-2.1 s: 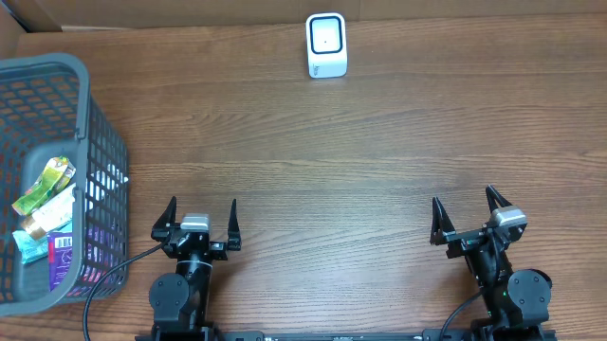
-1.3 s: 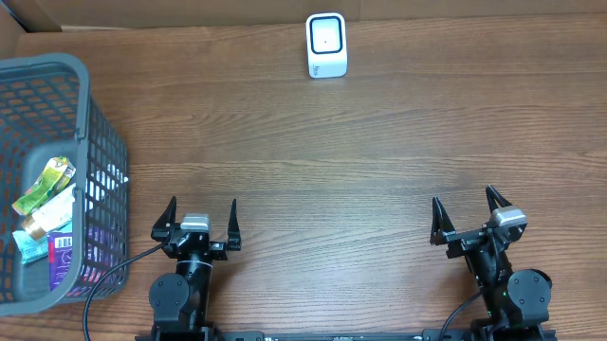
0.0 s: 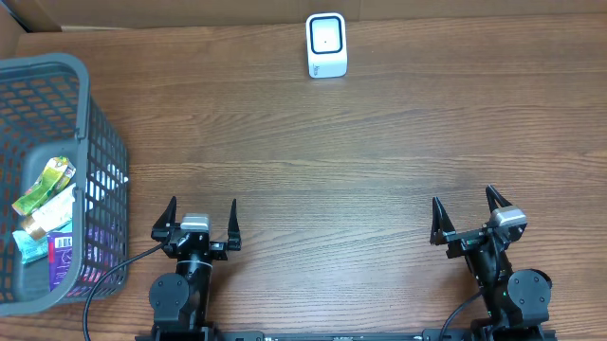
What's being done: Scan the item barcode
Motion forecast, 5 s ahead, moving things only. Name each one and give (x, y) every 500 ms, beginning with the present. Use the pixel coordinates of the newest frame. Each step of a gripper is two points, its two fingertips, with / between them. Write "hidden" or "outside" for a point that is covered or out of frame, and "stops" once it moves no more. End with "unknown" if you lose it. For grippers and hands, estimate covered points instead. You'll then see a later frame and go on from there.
robot's left gripper: (179, 198)/(230, 201) (188, 195)/(239, 202) (177, 189)/(234, 200) (156, 155)/(219, 166) (157, 122)/(222, 136) (118, 128)/(185, 118) outside/(22, 143) outside/(22, 186) (35, 253)/(57, 206) (61, 266)/(85, 221) (70, 259)/(97, 220)
robot's right gripper: (433, 199)/(483, 188) (434, 197)/(484, 186) (442, 197)/(498, 180) (445, 168)/(507, 143) (424, 134)/(477, 112) (410, 143)/(455, 124) (410, 143)/(454, 124) (409, 148)/(453, 131) stops

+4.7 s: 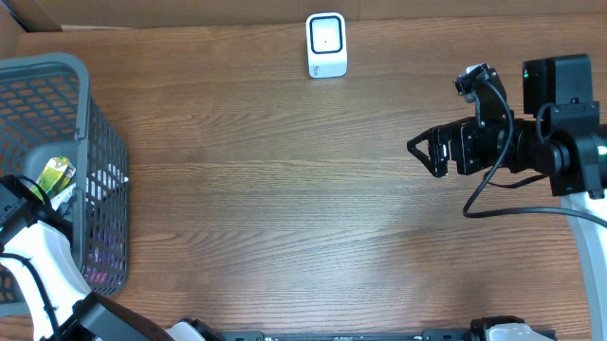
purple packet: (78, 258) (84, 257) (87, 257) (87, 257) (88, 256) (88, 255) (89, 254) (77, 241) (58, 222) (85, 195) (178, 157)
robot's left gripper: (66, 259)/(93, 219) (82, 262)/(105, 230) (94, 245)/(94, 244) (50, 212)/(50, 212) (24, 236)/(54, 186) (63, 265)/(93, 222) (59, 277)/(92, 237) (76, 264)/(85, 253) (60, 245)/(62, 244) outside/(1, 152) (101, 73)/(104, 72)

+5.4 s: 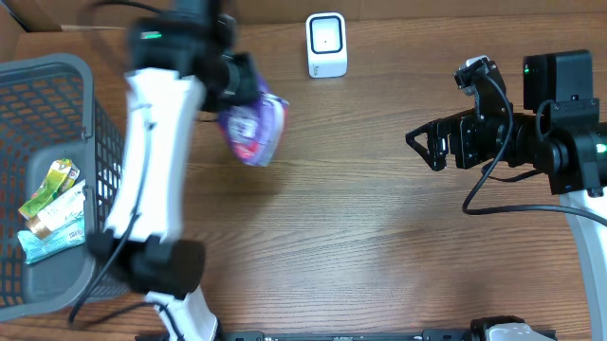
purple packet: (253, 126) (304, 160) (335, 181) stops
white tube with gold cap: (71, 202) (71, 202) (71, 202) (71, 202) (71, 202) (71, 202) (72, 200) (68, 191) (53, 172) (51, 158) (45, 143)
light teal packet: (56, 238) (56, 238) (56, 238) (56, 238) (56, 238) (56, 238) (56, 238) (55, 238) (51, 238) (44, 241) hidden
grey plastic basket: (59, 184) (59, 184) (59, 184) (59, 184) (59, 184) (59, 184) (59, 184) (57, 186) (52, 194) (52, 204) (53, 208)
robot's left gripper: (250, 98)/(252, 97) (322, 162)/(327, 161) (279, 139)/(325, 130) (171, 94)/(225, 72) outside/(35, 128) (22, 200)/(39, 146) (52, 218)/(61, 171) (85, 220)/(93, 186) (88, 208)/(89, 205) (50, 163)/(51, 161) (54, 147)/(55, 145)

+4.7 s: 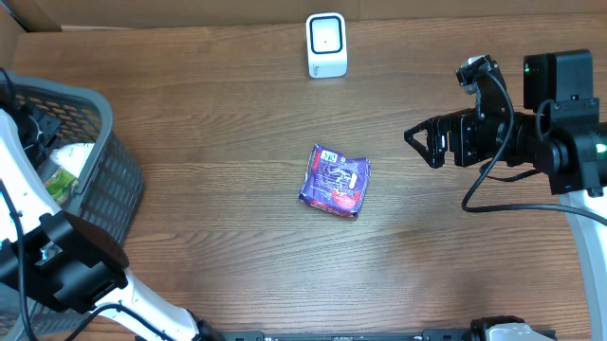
white tube with gold cap: (53, 153) (40, 135) (134, 105) (226, 114) (273, 134) (273, 137) (269, 141) stops
robot's left gripper: (50, 153)/(52, 151) (30, 125)/(32, 123) (93, 88)/(96, 88) (233, 126)/(235, 127) (277, 147)/(279, 148) (265, 144)/(297, 152) (243, 121)/(277, 126) (198, 118)/(241, 119) (158, 147)/(205, 139) (130, 122)/(181, 118) (107, 115)/(162, 110)

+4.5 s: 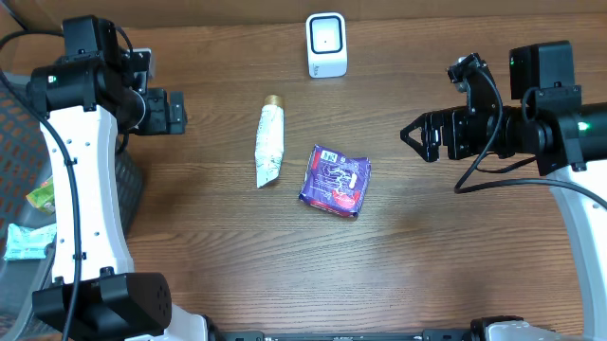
green and yellow snack packet: (59, 184) (52, 182) (46, 180) (39, 178) (39, 178) (39, 178) (39, 178) (39, 178) (39, 178) (39, 176) (40, 173)
light teal packet: (40, 242) (35, 241) (30, 239) (25, 238) stops
grey plastic basket: (53, 208) (50, 205) (47, 201) (44, 197) stops
robot's left gripper: (130, 122)/(181, 118) (107, 115)/(162, 110) (89, 102)/(146, 94) (6, 116)/(67, 83) outside/(29, 97) outside/(48, 119) (10, 172)/(50, 151) outside/(35, 162) (3, 178)/(44, 161) (33, 188)/(64, 178) (51, 185)/(54, 184)

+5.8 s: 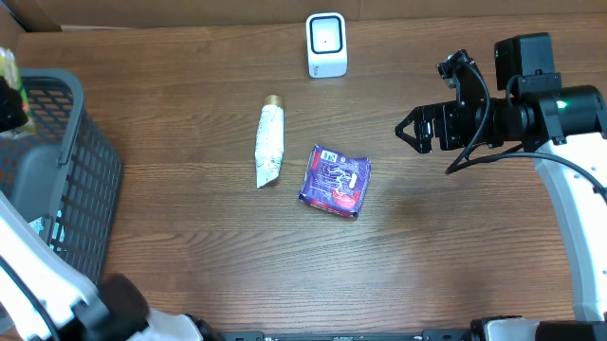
green and yellow snack packet: (13, 93) (149, 83) (180, 116) (211, 148) (236, 174) stops
robot's left gripper: (6, 99)/(12, 97) (157, 98)/(162, 98) (228, 146)/(231, 146) (217, 172)/(257, 171) (194, 127)/(244, 127) (79, 150)/(134, 125) outside/(7, 177) (26, 244)/(35, 205) (31, 252)/(41, 214) (36, 254)/(47, 224) (36, 256)/(50, 224)

